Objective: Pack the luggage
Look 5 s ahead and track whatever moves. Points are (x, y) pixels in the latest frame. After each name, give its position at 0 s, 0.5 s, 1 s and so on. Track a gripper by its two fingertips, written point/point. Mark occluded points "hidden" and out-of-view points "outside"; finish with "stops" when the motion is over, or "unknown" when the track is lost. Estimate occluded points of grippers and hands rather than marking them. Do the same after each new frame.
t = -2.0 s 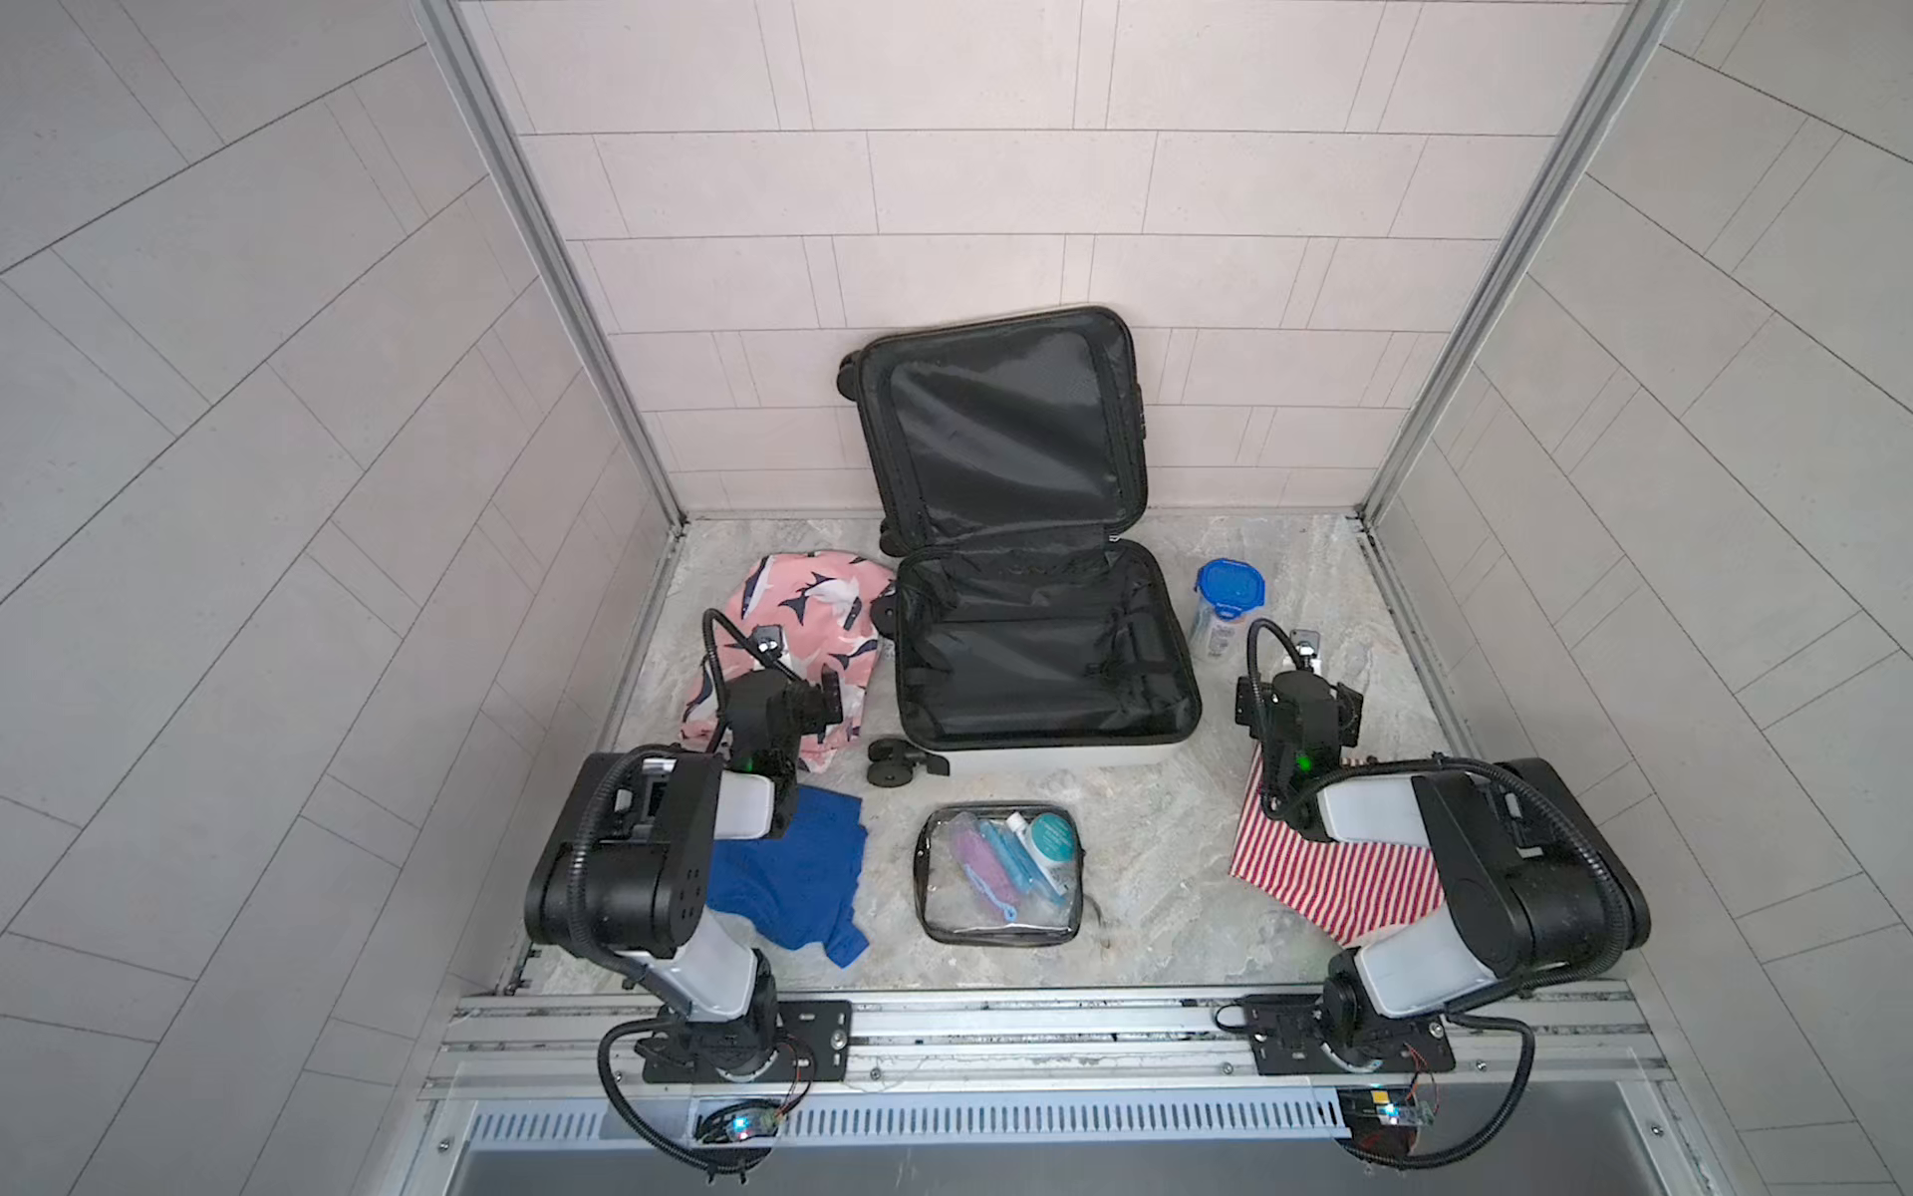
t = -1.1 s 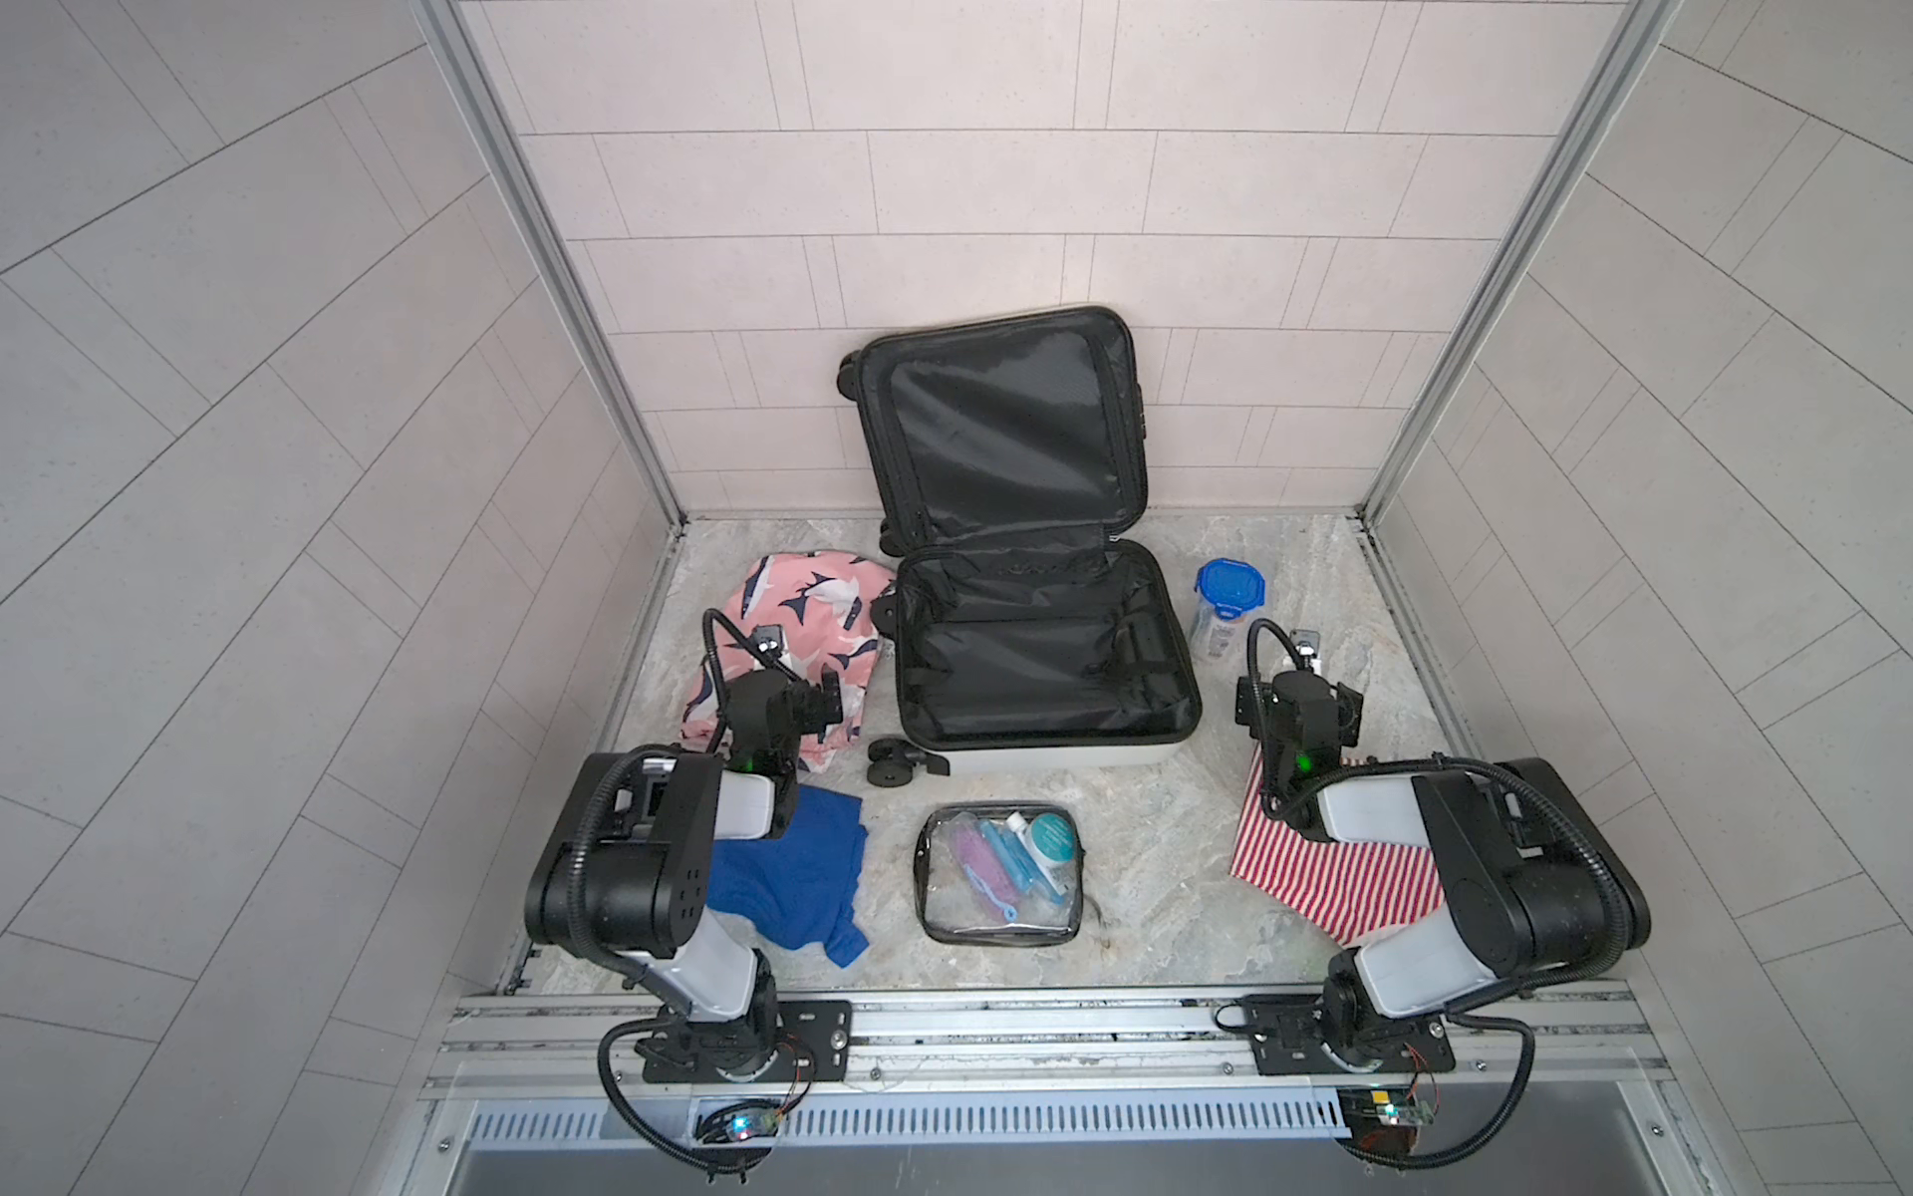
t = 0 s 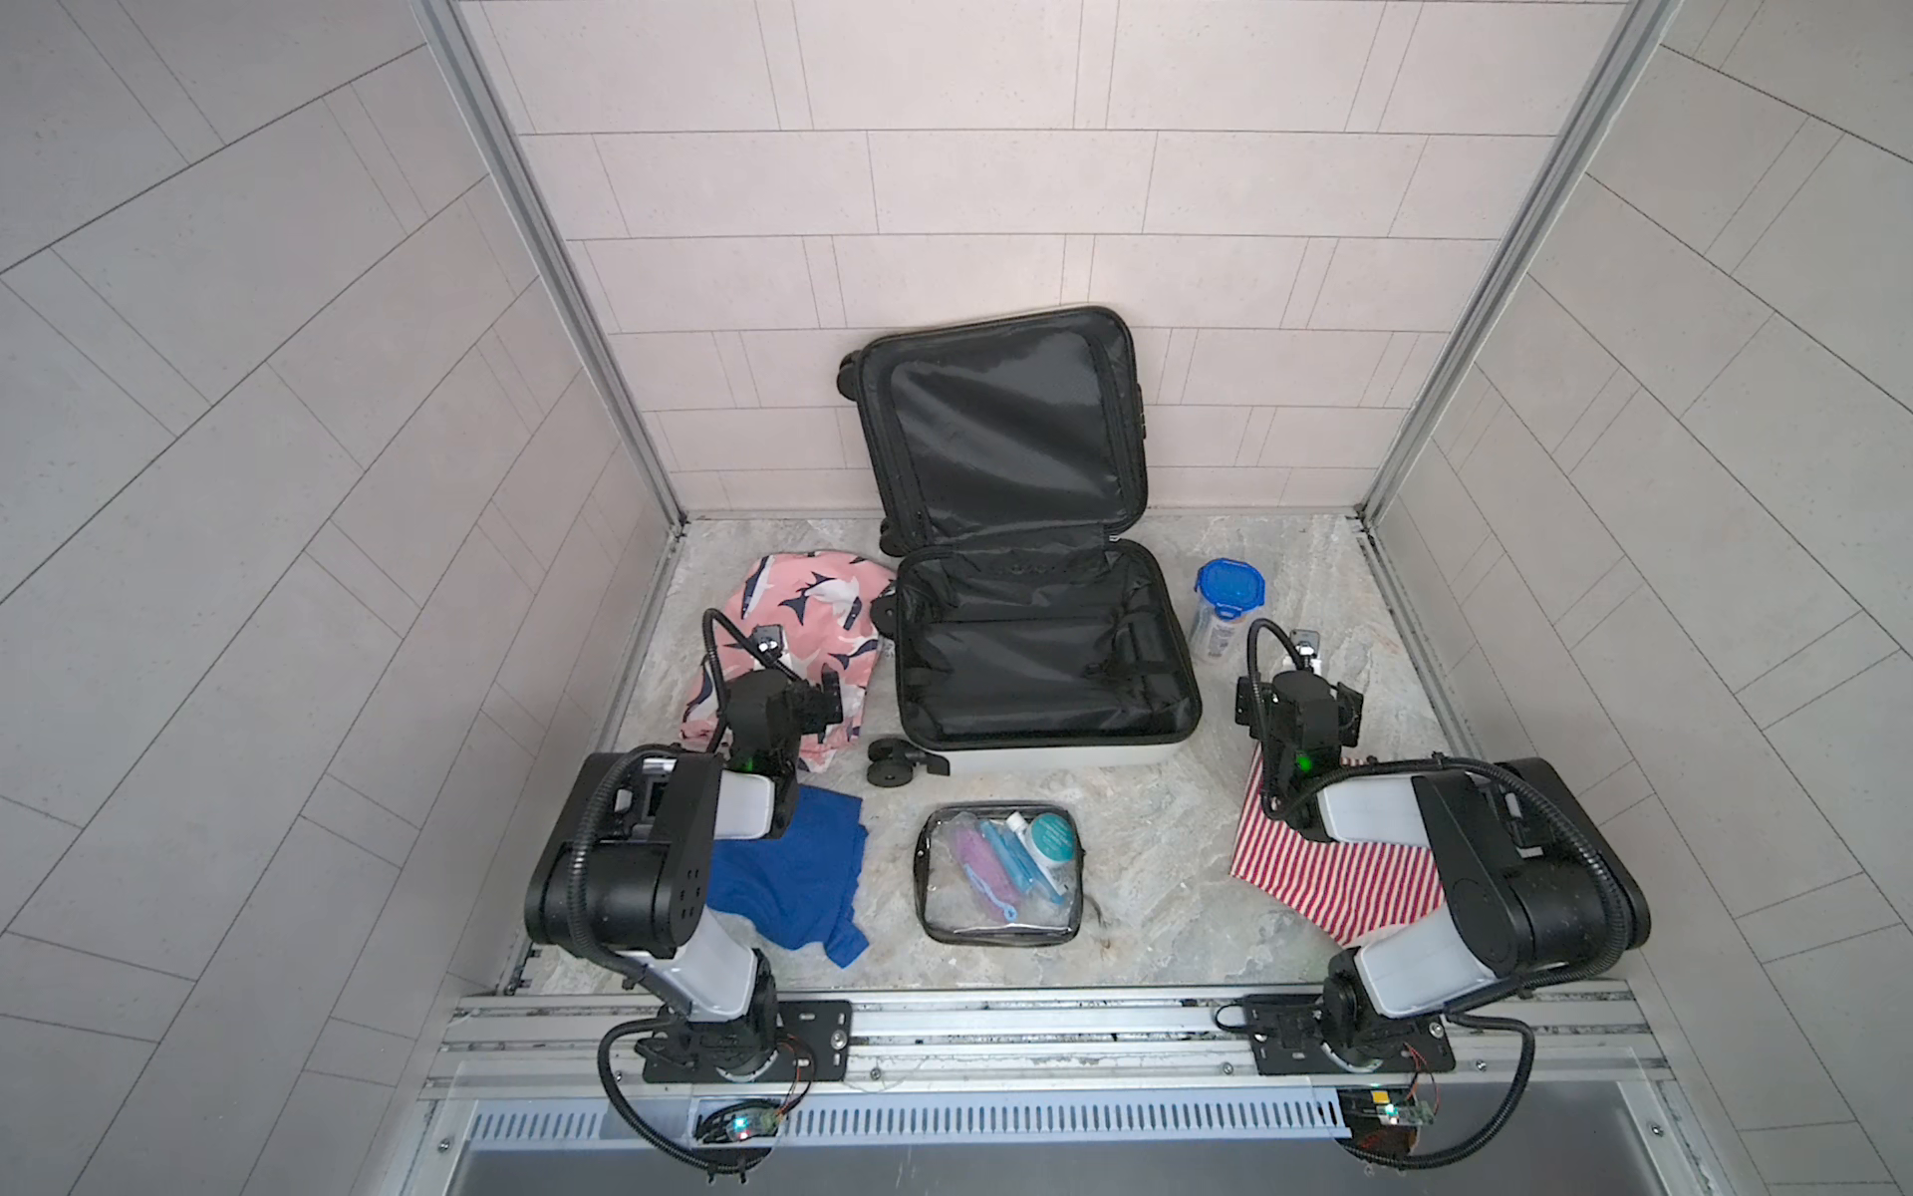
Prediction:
red and white striped shirt: (1351, 852) (1351, 852) (1351, 852) (1351, 852) (1351, 852) (1351, 852) (1332, 852) (1300, 852) (1243, 861) stops
left gripper: (768, 676)/(831, 676) (761, 636)/(814, 657) (753, 596)/(796, 638) (815, 641)/(847, 667) (921, 725)/(939, 757) (959, 750)/(969, 798) (968, 751)/(975, 801) (987, 758)/(991, 811) (1057, 785)/(1058, 839) (1139, 805)/(1133, 861) (1175, 820)/(1161, 877)
right gripper: (1247, 682)/(1348, 694) (1266, 675)/(1337, 665) (1286, 669)/(1326, 636) (1289, 731)/(1314, 688) (1248, 808)/(1268, 764) (1221, 833)/(1233, 804) (1203, 848)/(1209, 830) (1176, 870)/(1177, 852) (1153, 883)/(1152, 856) (1237, 829)/(1249, 785) (1286, 811)/(1312, 765)

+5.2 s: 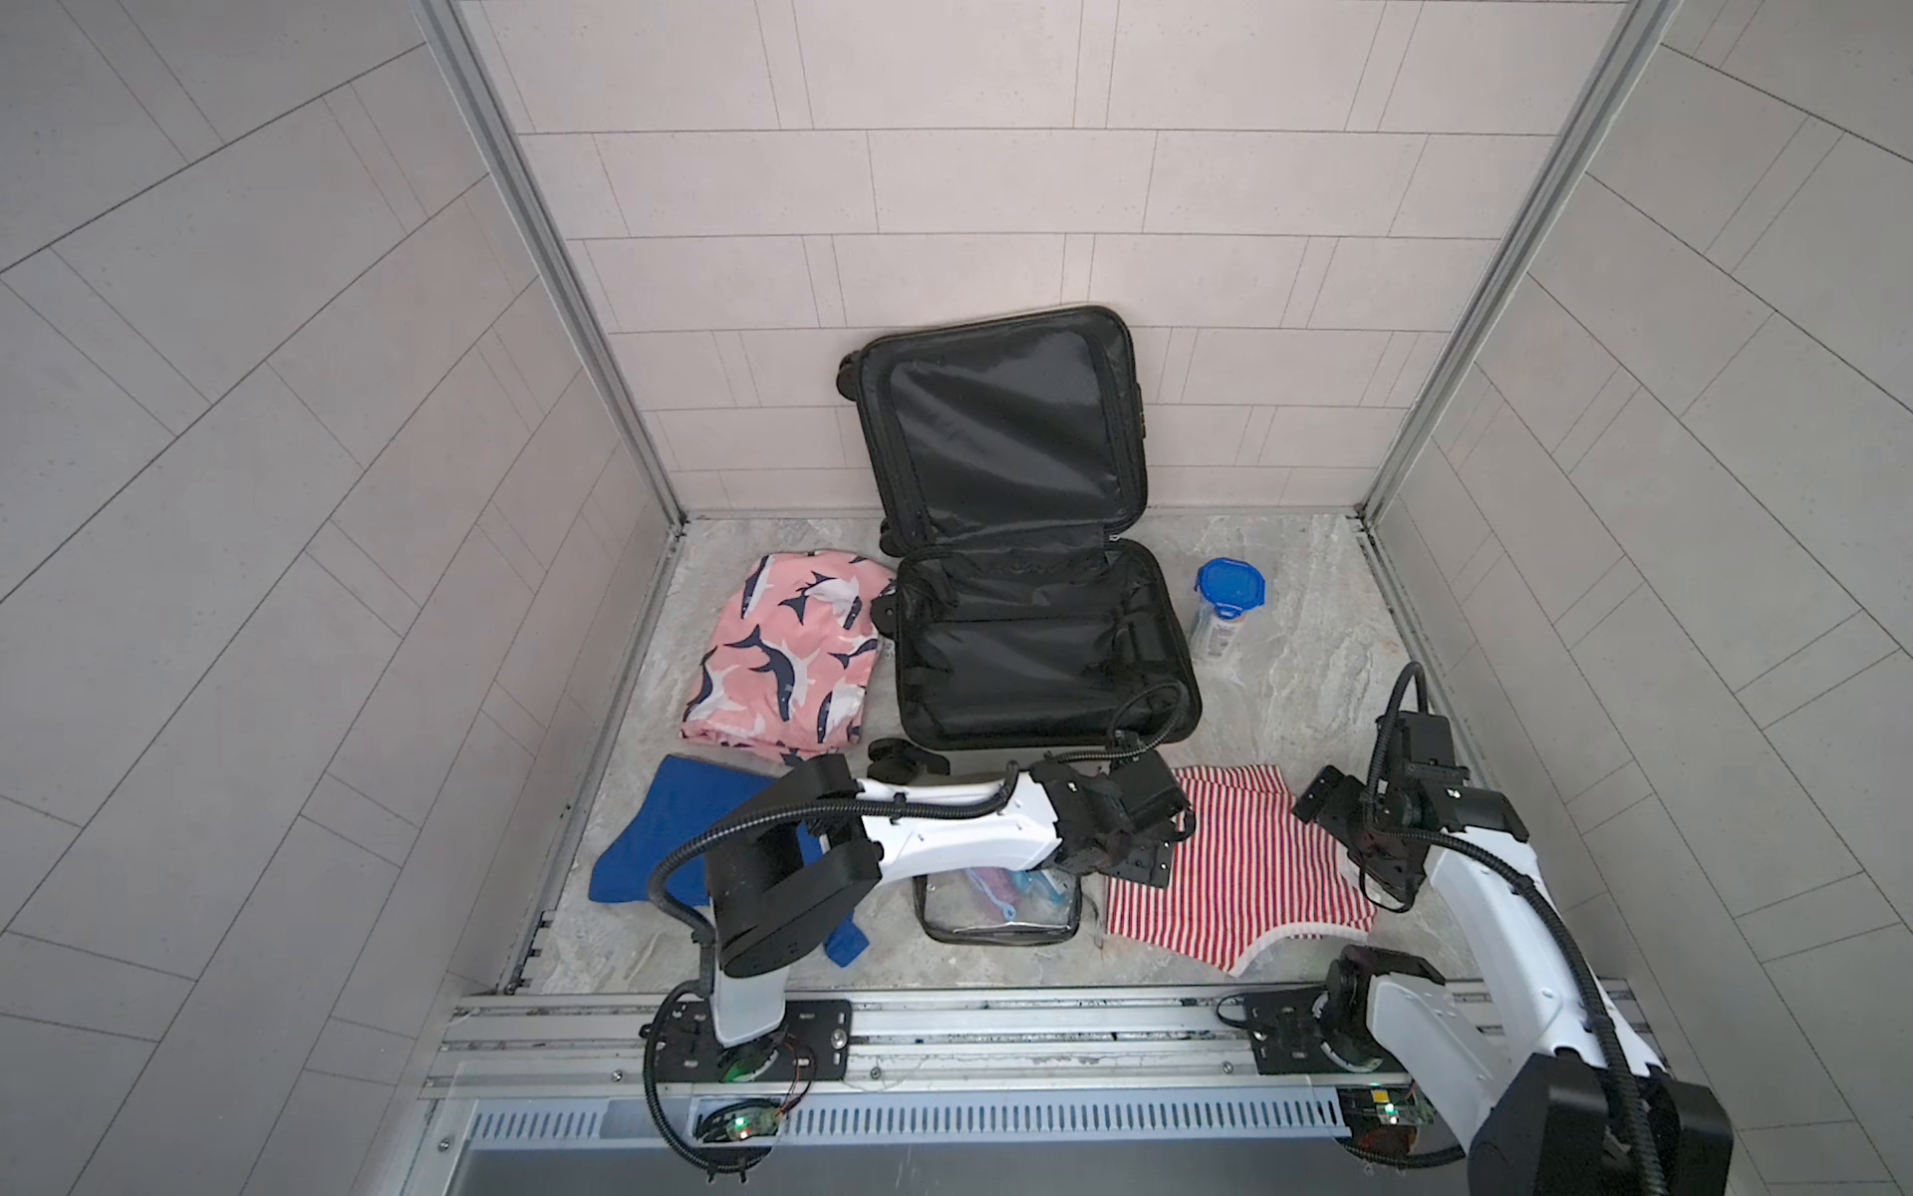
red and white striped shirt: (1238, 864) (1235, 864) (1224, 865) (1223, 852) (1207, 767) (1067, 640) (1026, 651) (1007, 662) stops
left gripper: (1178, 825)/(1160, 882) (1180, 838)/(1167, 883) (1177, 853)/(1171, 872) (1181, 847)/(1175, 859) (1176, 773)/(1170, 788) (1031, 634)/(1025, 646) (984, 642)/(978, 654) (967, 640)/(960, 663) (958, 610)/(951, 645) (854, 638)/(863, 676) (719, 706)/(741, 744)
right gripper: (1297, 813)/(1327, 771) (1305, 838)/(1329, 804) (1298, 843)/(1309, 827) (1291, 828)/(1297, 818) (1273, 739)/(1277, 727) (1124, 607)/(1130, 595) (1075, 607)/(1081, 595) (1073, 607)/(1088, 602) (1076, 589)/(1092, 571) (982, 682)/(983, 639) (859, 831)/(847, 771)

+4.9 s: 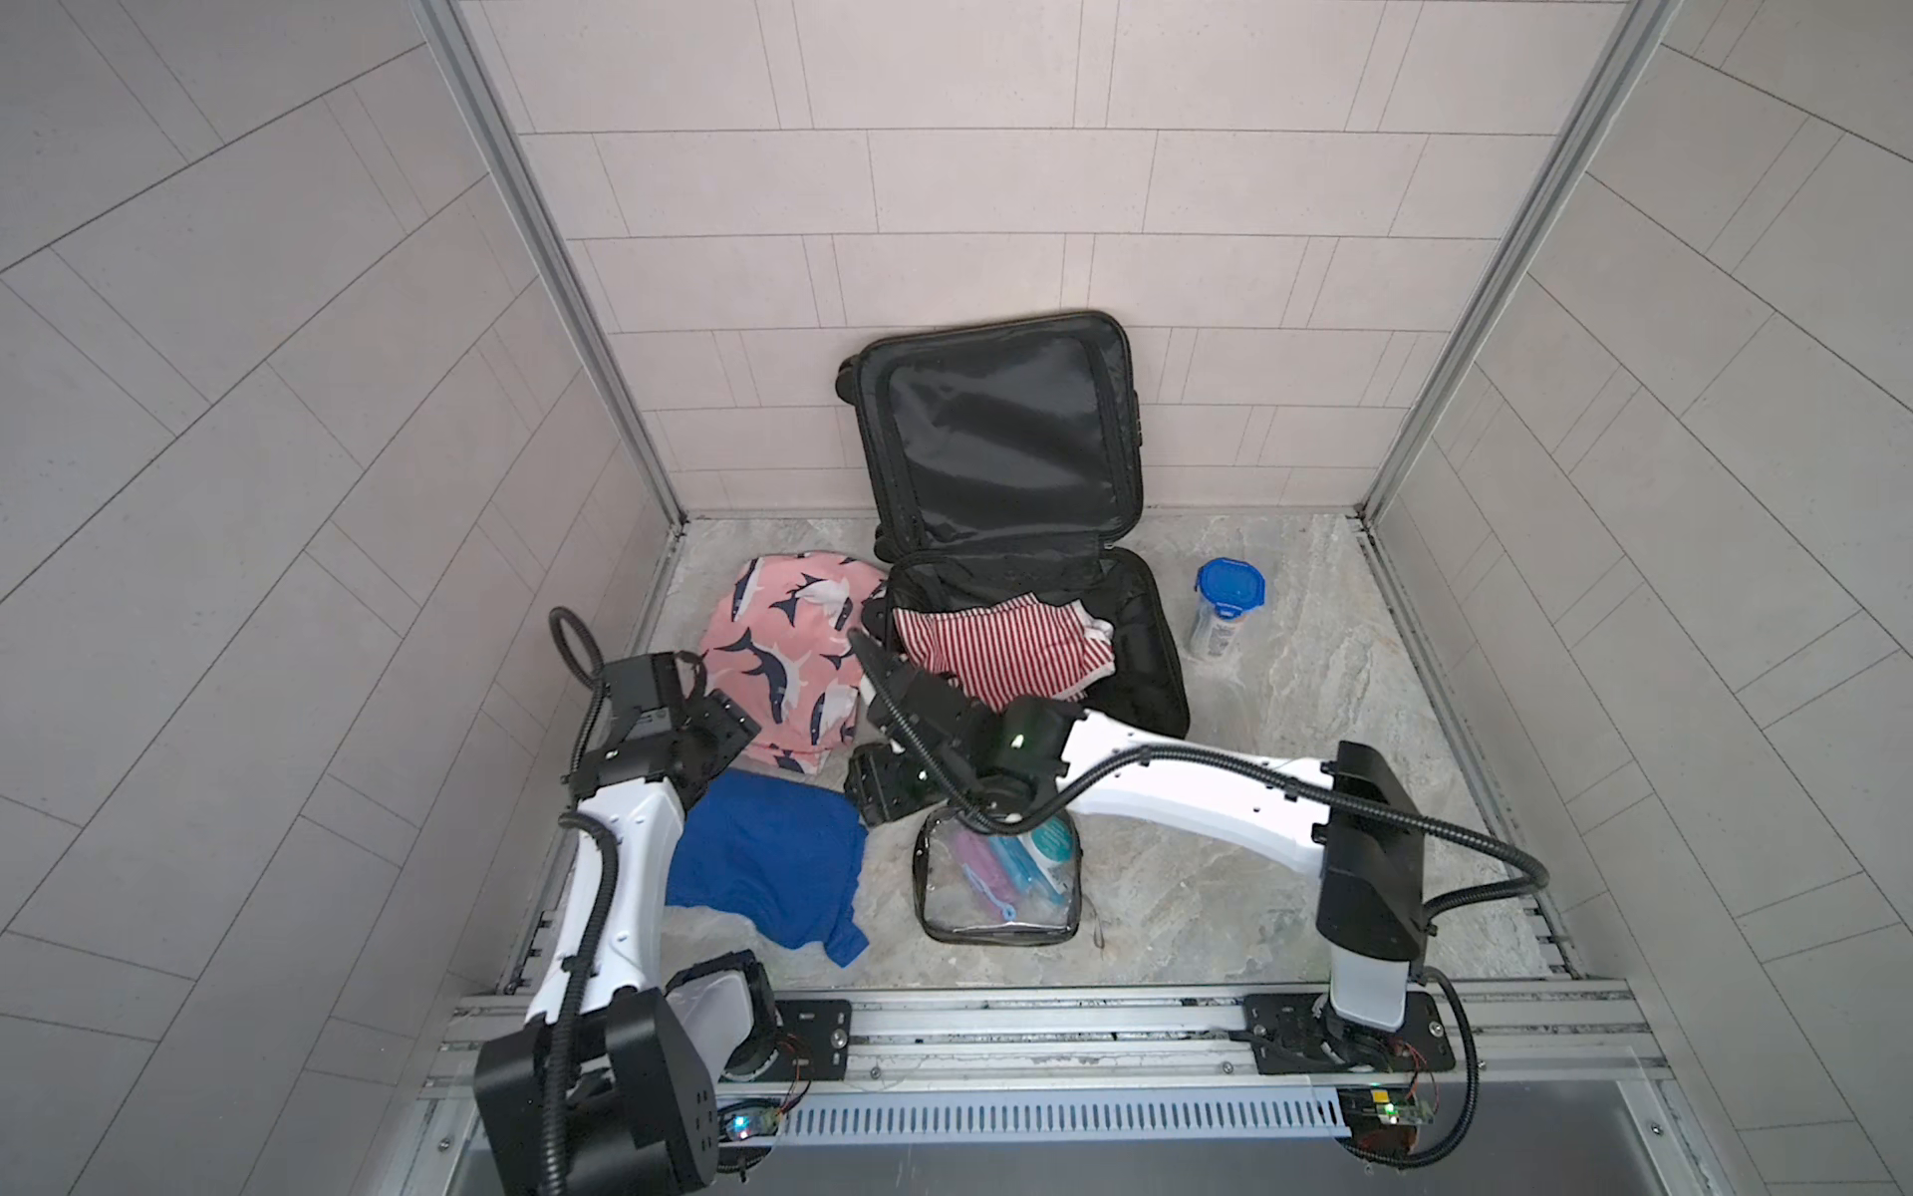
blue shirt: (741, 855) (741, 855) (741, 855) (741, 855) (744, 852) (741, 846) (729, 799) (772, 701) (864, 672) (965, 664) (1046, 658)
left gripper: (726, 700)/(753, 736) (689, 730)/(693, 777) (652, 759)/(634, 819) (658, 771)/(637, 825) (682, 795)/(670, 816) (679, 810)/(673, 822) (661, 763)/(658, 775) (705, 679)/(702, 691) (797, 655)/(793, 667) (897, 648)/(892, 660) (978, 640)/(972, 652)
right gripper: (864, 822)/(852, 762) (837, 864)/(829, 806) (810, 906)/(807, 849) (804, 906)/(801, 852) (786, 894)/(786, 870) (780, 882)/(780, 870) (775, 845)/(773, 833) (824, 732)/(821, 720) (914, 686)/(911, 674) (1011, 662)/(1008, 650) (1087, 641)/(1084, 629)

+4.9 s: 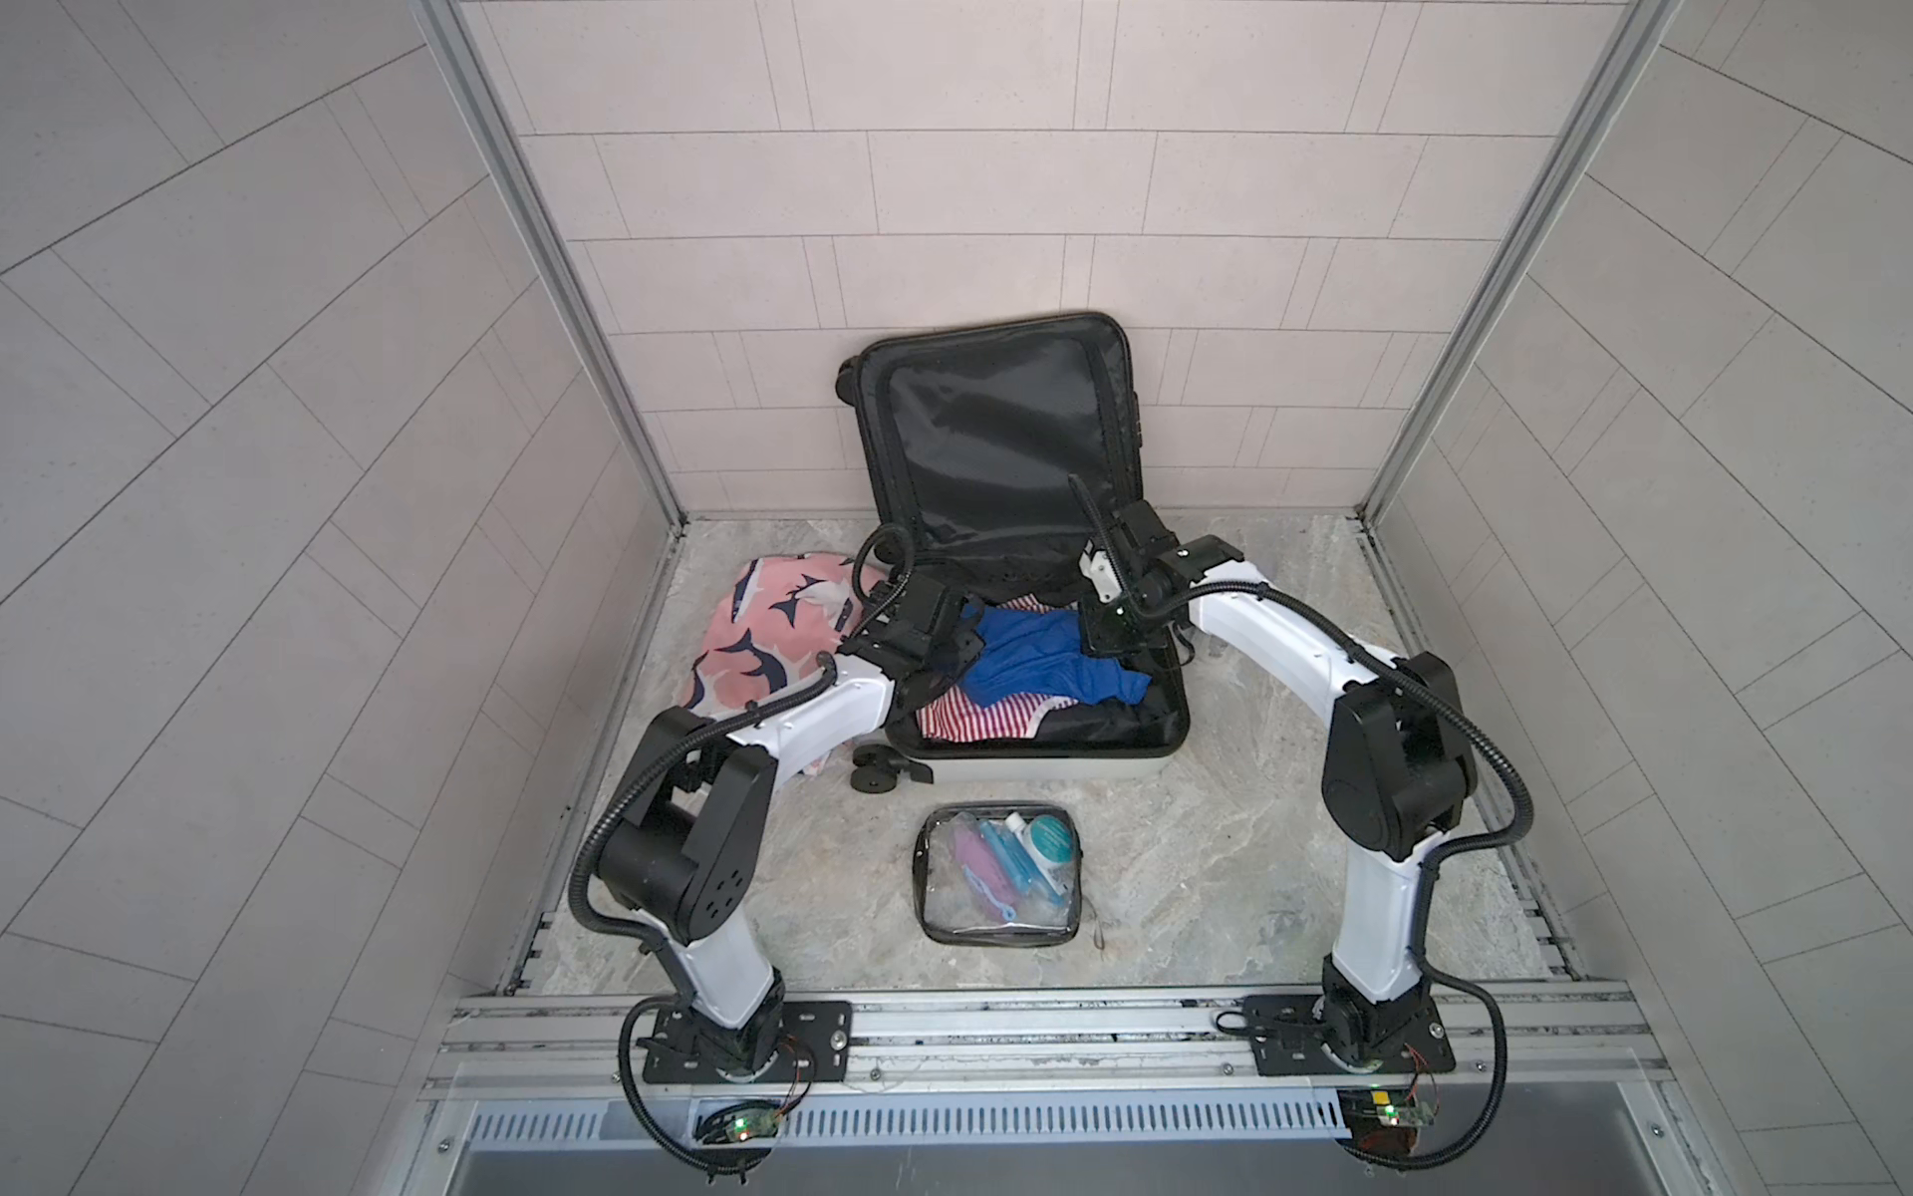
pink shark-print shorts: (783, 658) (783, 658) (783, 658) (783, 658) (783, 658) (783, 658) (783, 658) (784, 655) (780, 650) (765, 646) (737, 661)
left gripper: (977, 643)/(971, 655) (980, 628)/(974, 640) (998, 601)/(992, 613) (1000, 630)/(992, 645) (969, 617)/(958, 646) (835, 603)/(844, 640) (739, 706)/(768, 722) (736, 709)/(760, 715) (741, 695)/(752, 699) (717, 685)/(727, 690) (696, 687)/(705, 693)
right gripper: (1088, 643)/(1085, 631) (1082, 634)/(1079, 622) (1073, 625)/(1070, 613) (1081, 660)/(1079, 644) (1069, 666)/(1067, 633) (1024, 685)/(1013, 637) (969, 764)/(948, 713) (961, 782)/(937, 730) (958, 776)/(934, 722) (946, 764)/(924, 712) (907, 745)/(889, 692)

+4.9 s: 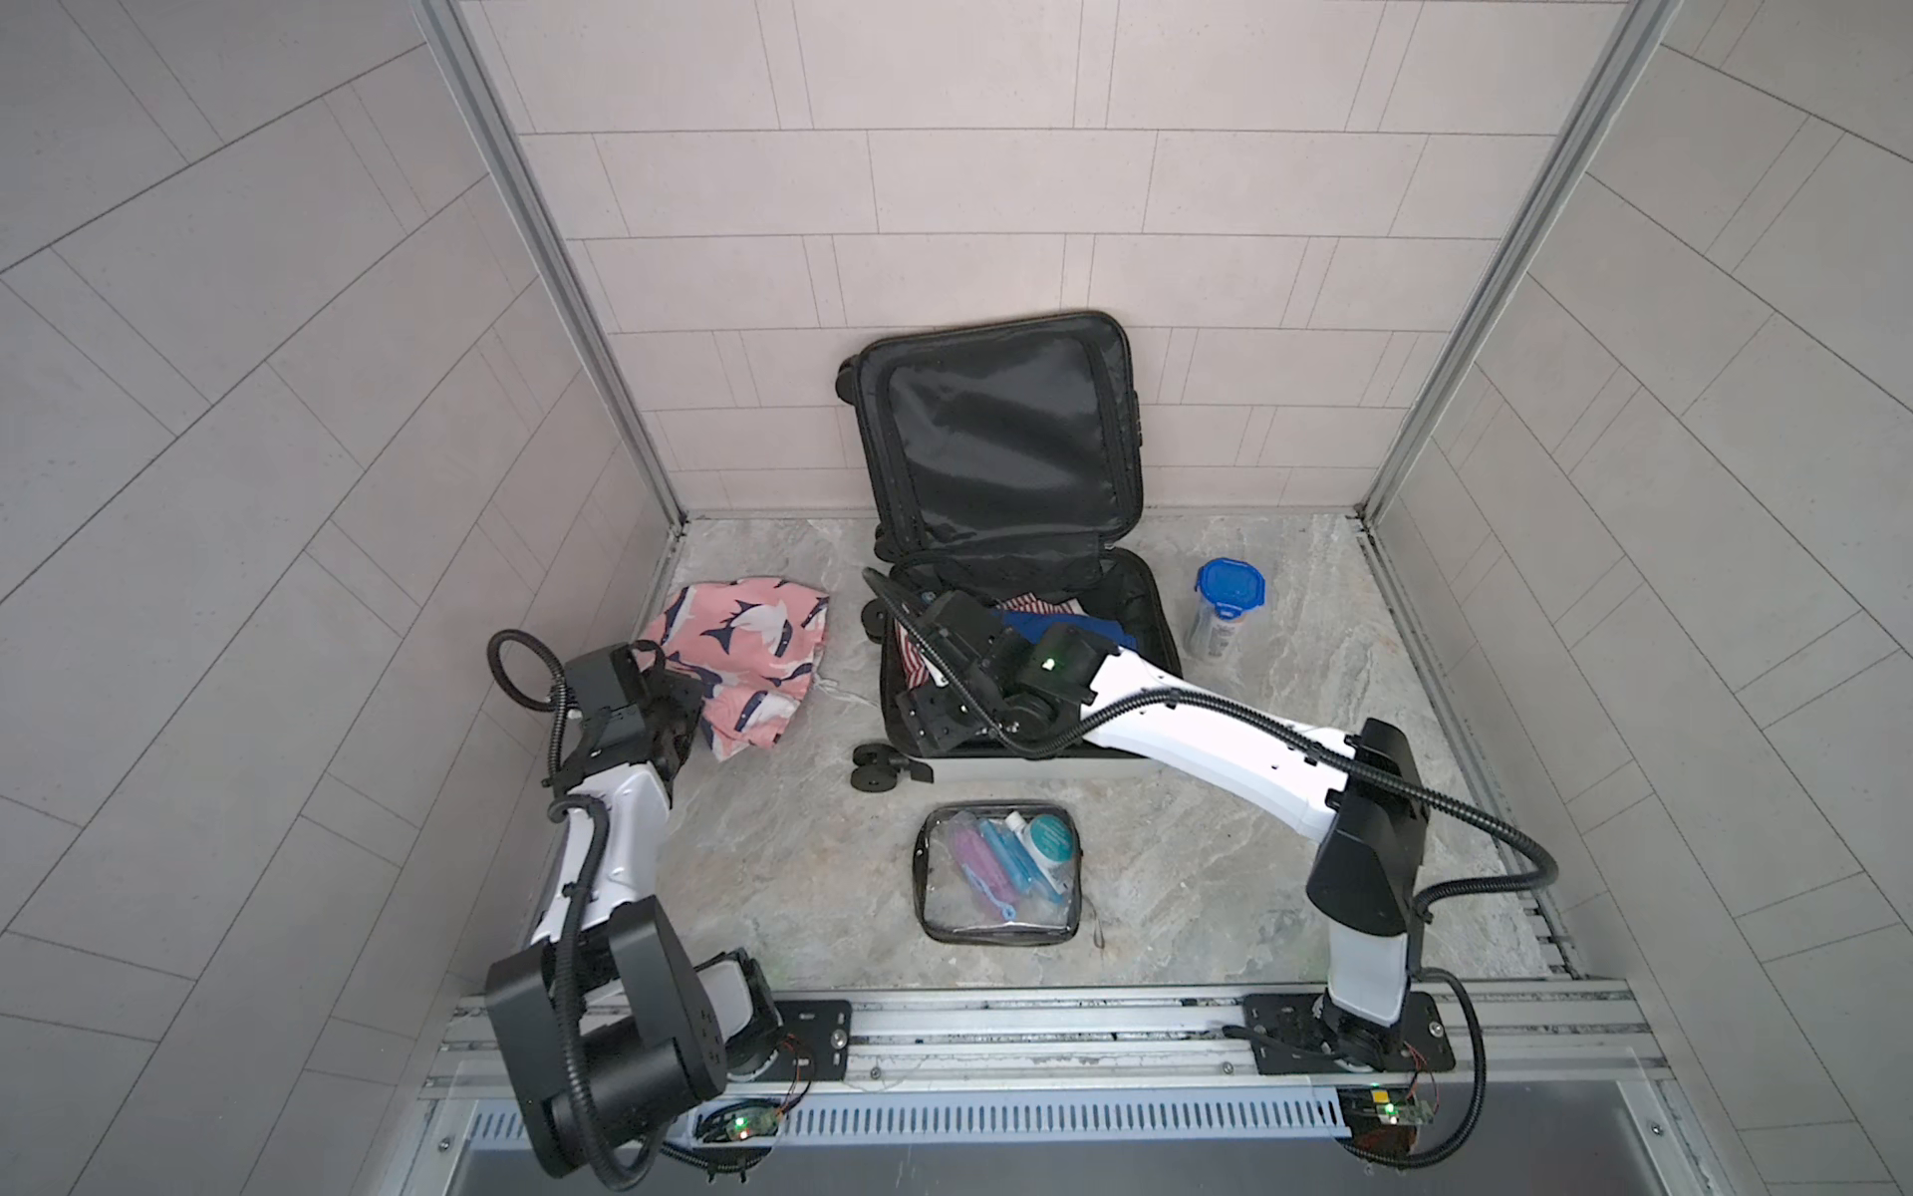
pink shark-print shorts: (738, 658) (732, 682) (747, 685) (747, 650) (828, 566) (960, 511) (1093, 545) (1092, 601) (1056, 620) (1034, 622) (1031, 622)
left gripper: (697, 685)/(706, 691) (693, 703)/(702, 712) (708, 700)/(717, 709) (698, 607)/(705, 616) (777, 503)/(781, 514) (911, 441)/(912, 453) (1057, 470)/(1056, 482) (1043, 555)/(1040, 567) (976, 598)/(971, 610) (939, 606)/(933, 618) (936, 607)/(930, 619)
right gripper: (921, 750)/(903, 697) (816, 712)/(801, 661) (819, 730)/(801, 691) (856, 670)/(846, 626) (973, 604)/(968, 557) (1097, 576)/(1096, 529) (1180, 598)/(1178, 556) (1197, 619)/(1187, 582) (1156, 635)/(1150, 595) (1106, 612)/(1110, 571) (1084, 594)/(1088, 560)

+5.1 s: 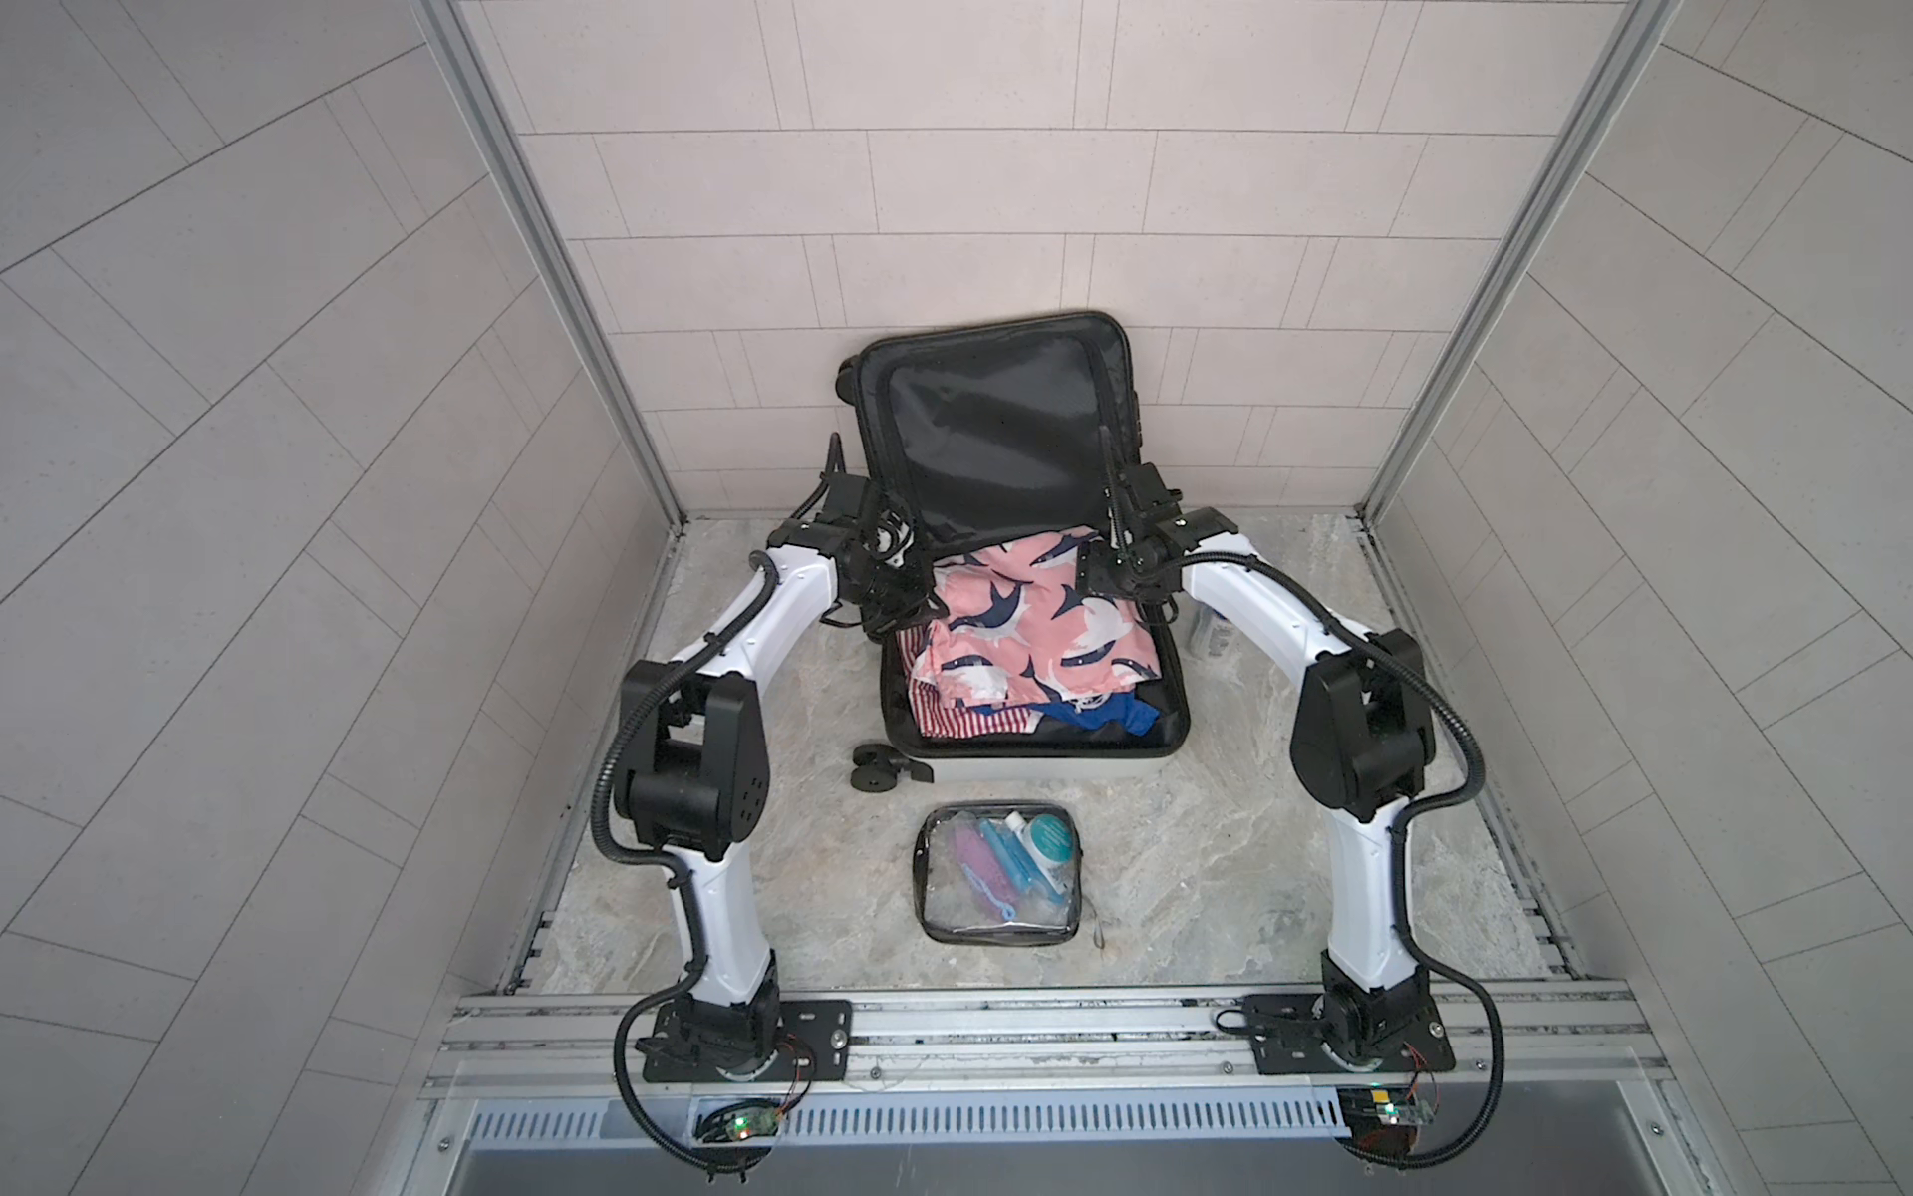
pink shark-print shorts: (1031, 622) (1031, 625) (1033, 626) (1034, 628) (1032, 671) stops
left gripper: (936, 607)/(930, 619) (939, 607)/(933, 619) (942, 599)/(936, 611) (945, 592)/(939, 604) (939, 642)/(932, 655) (930, 631)/(918, 652) (927, 615)/(912, 645) (944, 629)/(927, 656) (940, 603)/(927, 637) (922, 689)/(915, 733) (915, 819)/(912, 873)
right gripper: (1082, 592)/(1085, 559) (1076, 595)/(1079, 583) (1093, 598)/(1094, 586) (1109, 601)/(1109, 589) (1094, 645)/(1094, 629) (1093, 649)/(1092, 620) (1102, 658)/(1098, 616) (1092, 688)/(1084, 646) (1095, 687)/(1090, 640) (1098, 774)/(1092, 721) (1085, 888)/(1079, 828)

